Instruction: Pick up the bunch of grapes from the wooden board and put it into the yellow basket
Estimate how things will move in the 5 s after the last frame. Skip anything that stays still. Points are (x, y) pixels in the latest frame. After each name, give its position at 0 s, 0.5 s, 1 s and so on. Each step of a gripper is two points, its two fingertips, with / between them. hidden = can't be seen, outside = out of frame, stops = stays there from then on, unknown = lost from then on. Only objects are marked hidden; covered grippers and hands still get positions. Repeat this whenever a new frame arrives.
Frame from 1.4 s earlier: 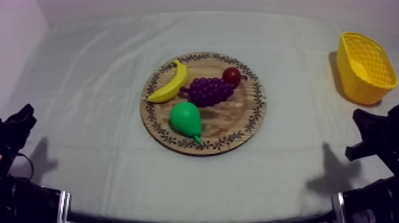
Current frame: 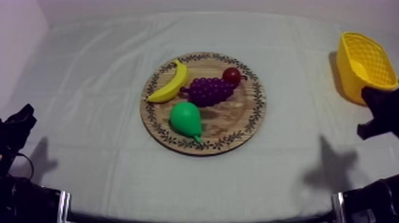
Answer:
purple bunch of grapes: (209, 92) (209, 92) (209, 92) (209, 92) (209, 92) (209, 92) (209, 92) (209, 88) (255, 64) (311, 34) (367, 4)
robot's right gripper: (371, 97)/(371, 97) (363, 35)/(364, 35) outside (269, 23)/(269, 22) (254, 47)/(261, 19) (232, 72)/(239, 41) (213, 93)/(219, 64) (212, 100)/(217, 74) (234, 68)/(240, 48) outside (365, 7)/(380, 5)

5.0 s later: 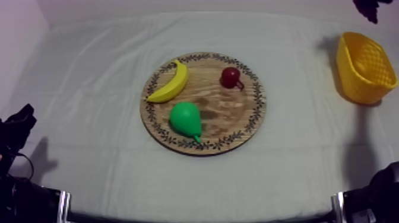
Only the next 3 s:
purple bunch of grapes: (367, 4) (362, 51) (361, 70) stops
robot's right gripper: (365, 7)/(380, 5) (370, 36)/(390, 35) (384, 17)/outside outside outside (371, 97)/(372, 97) (363, 116)/(363, 116)

